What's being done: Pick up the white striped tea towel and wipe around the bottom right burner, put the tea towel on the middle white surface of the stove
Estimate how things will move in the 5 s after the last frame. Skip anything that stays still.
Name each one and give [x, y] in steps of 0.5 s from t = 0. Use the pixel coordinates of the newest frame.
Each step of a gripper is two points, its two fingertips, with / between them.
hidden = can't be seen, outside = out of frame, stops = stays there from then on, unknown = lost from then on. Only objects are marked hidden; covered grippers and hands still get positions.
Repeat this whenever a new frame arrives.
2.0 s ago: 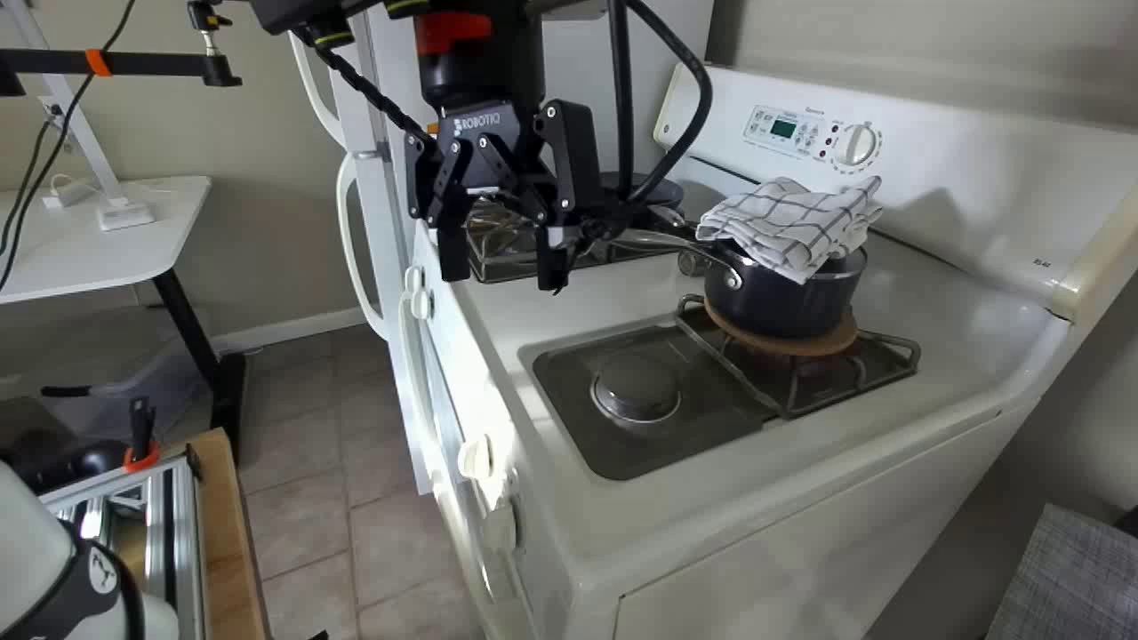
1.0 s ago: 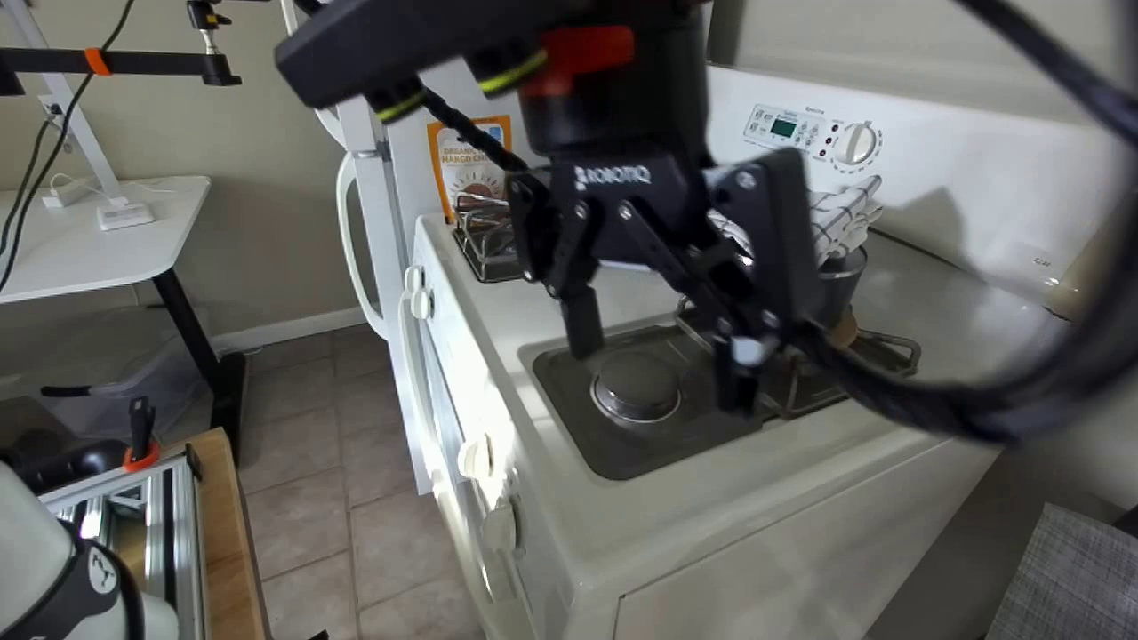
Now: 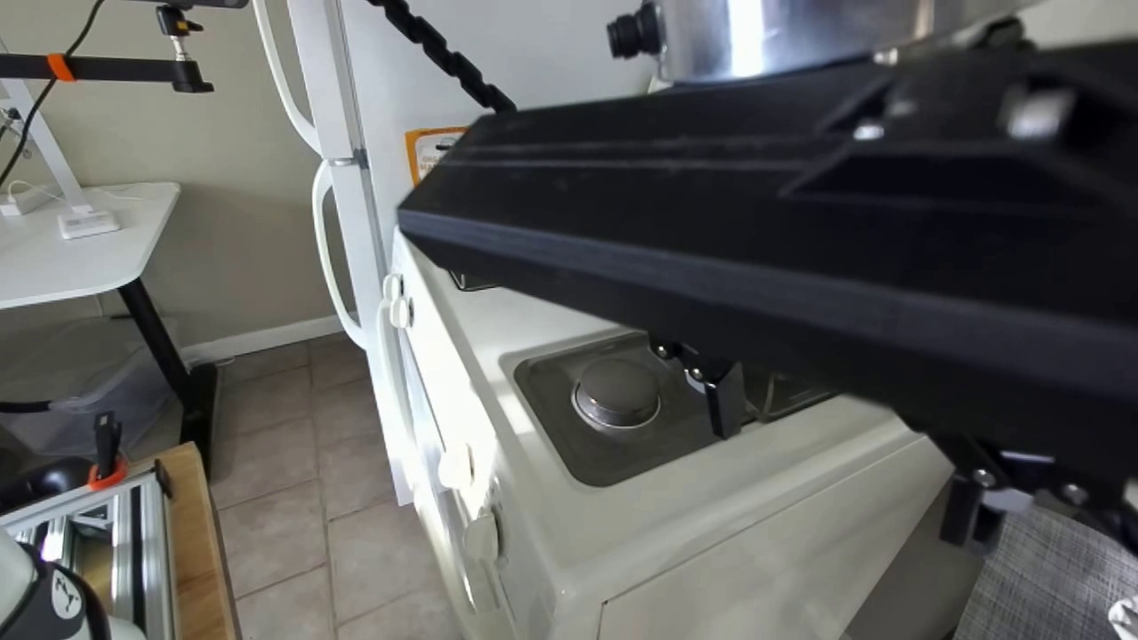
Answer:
gripper: [968, 515]/[745, 423] [969, 515]/[745, 424] [958, 505]/[740, 416] [900, 235]/[744, 201] [913, 126]/[763, 111] [854, 121]/[737, 97] [849, 181]/[752, 147] [902, 192]/[807, 159] [870, 196]/[781, 171] [848, 213]/[765, 188] [823, 224]/[765, 207]

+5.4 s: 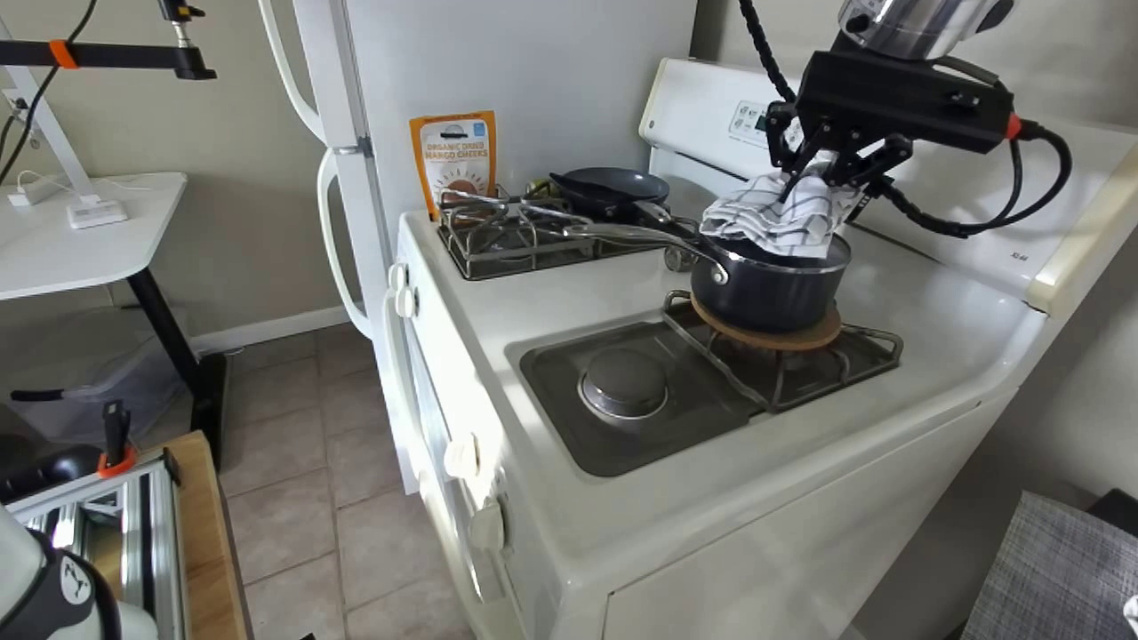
white striped tea towel: [781, 213] [795, 205] [830, 155] [783, 156] [716, 237] [670, 315] [666, 351] [662, 344] [634, 309] [625, 308] [643, 347]
gripper: [809, 210]/[787, 204] [816, 199]/[804, 196] [856, 143]/[841, 140] [819, 131]/[804, 128] [715, 201]/[698, 196] [674, 319]/[659, 310] [702, 349]/[687, 341] [682, 351]/[670, 343] [656, 295]/[646, 287] [652, 296]/[641, 288] [647, 316]/[637, 308]

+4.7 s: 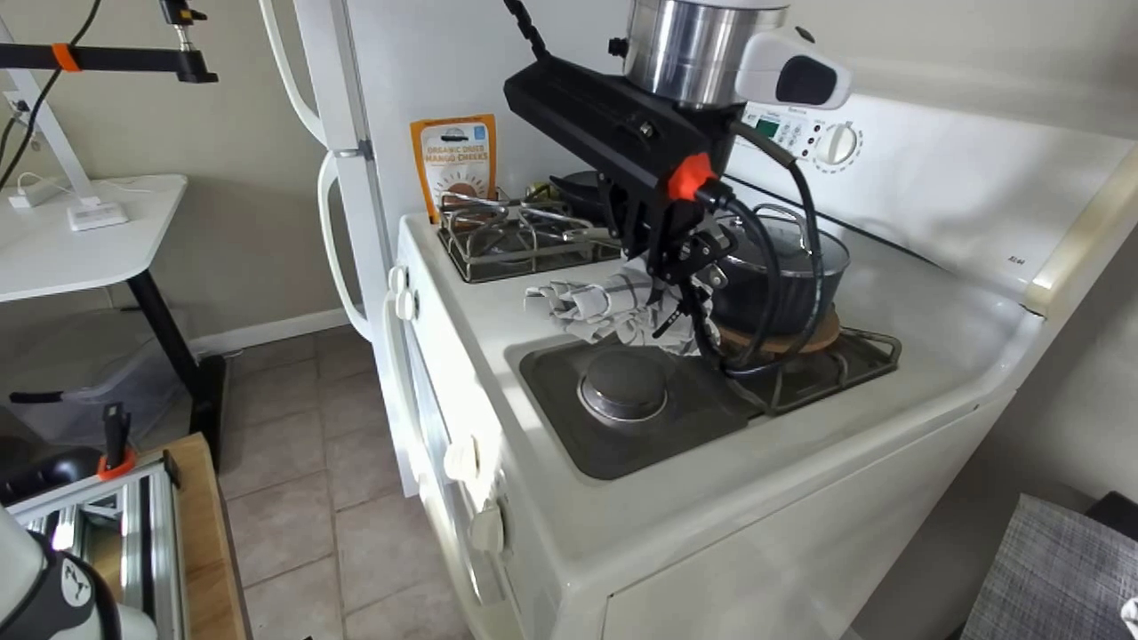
white striped tea towel: [624, 311] [652, 364] [653, 374] [643, 415] [631, 460] [633, 470] [635, 480] [632, 488] [565, 476] [530, 456] [532, 429]
gripper: [645, 301]/[635, 293] [671, 348]/[660, 339] [678, 364]/[667, 354] [679, 398]/[668, 389] [670, 467]/[660, 457] [709, 459]/[699, 449] [751, 461]/[739, 452] [668, 506]/[655, 497] [566, 506]/[554, 495] [559, 454]/[549, 444] [558, 428]/[549, 420]

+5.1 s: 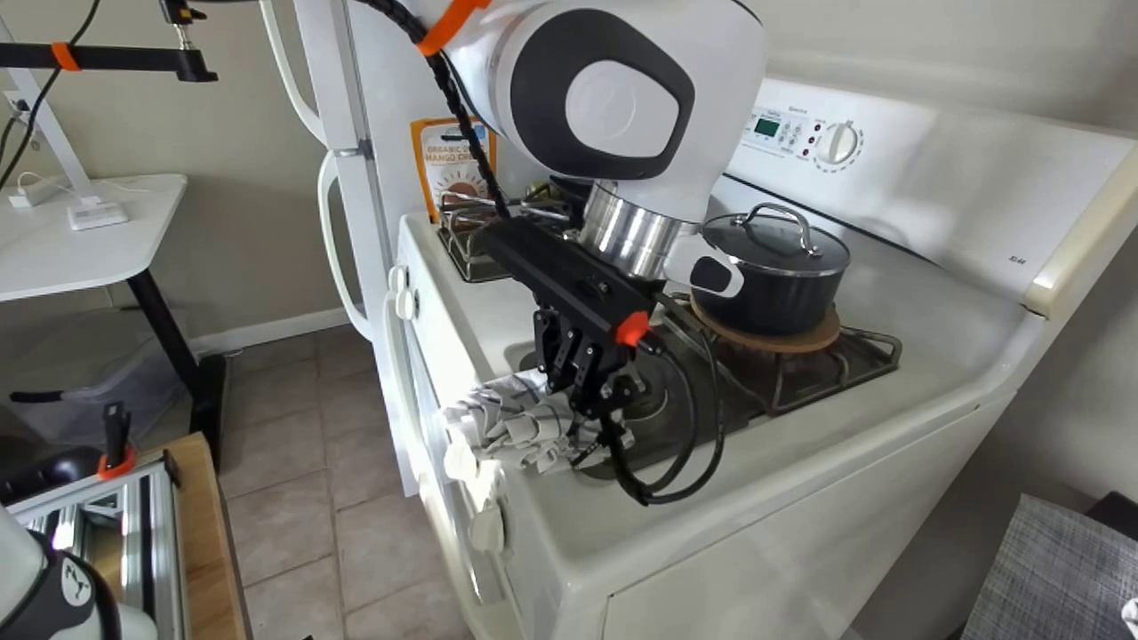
white striped tea towel: [532, 425] [577, 435] [635, 429] [658, 423] [646, 444] [623, 478] [686, 452] [747, 285] [654, 106] [549, 109] [524, 140]
gripper: [559, 434]/[550, 425] [608, 464]/[601, 454] [670, 446]/[664, 436] [698, 437]/[693, 429] [681, 467]/[672, 458] [648, 529]/[637, 517] [726, 491]/[713, 480] [785, 276]/[768, 270] [675, 52]/[661, 52] [544, 88]/[531, 88] [542, 129]/[529, 129]

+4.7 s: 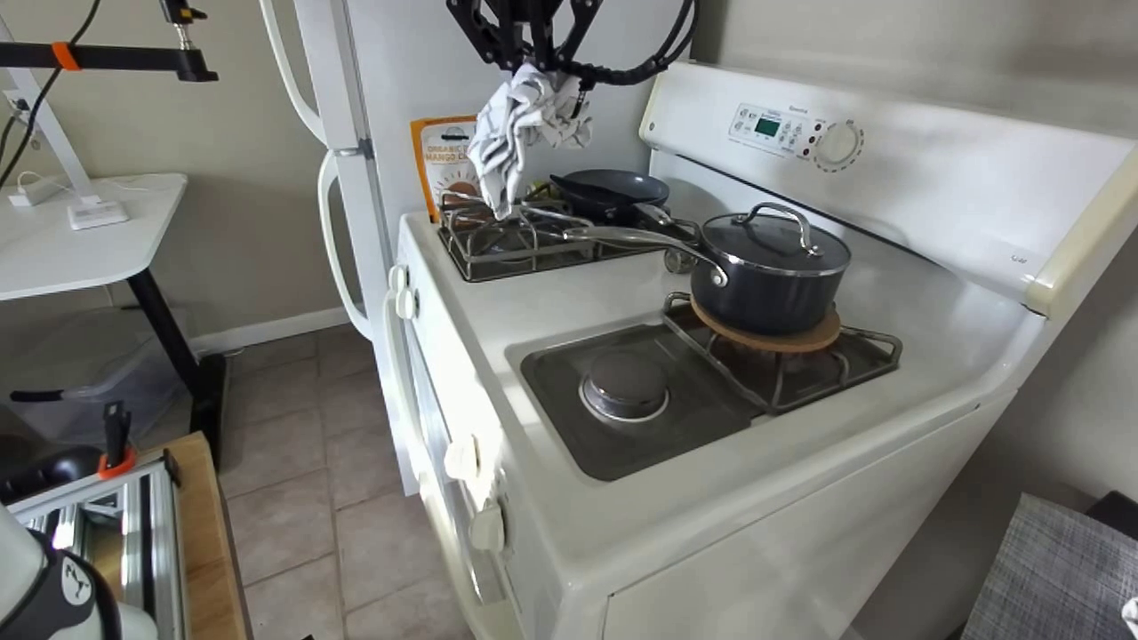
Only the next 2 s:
white striped tea towel: [526, 132] [523, 145] [503, 187] [491, 234] [496, 270]
gripper: [537, 111]/[524, 111] [541, 129]/[528, 129] [495, 153]/[484, 154] [515, 221]/[505, 221] [510, 268]/[500, 268]

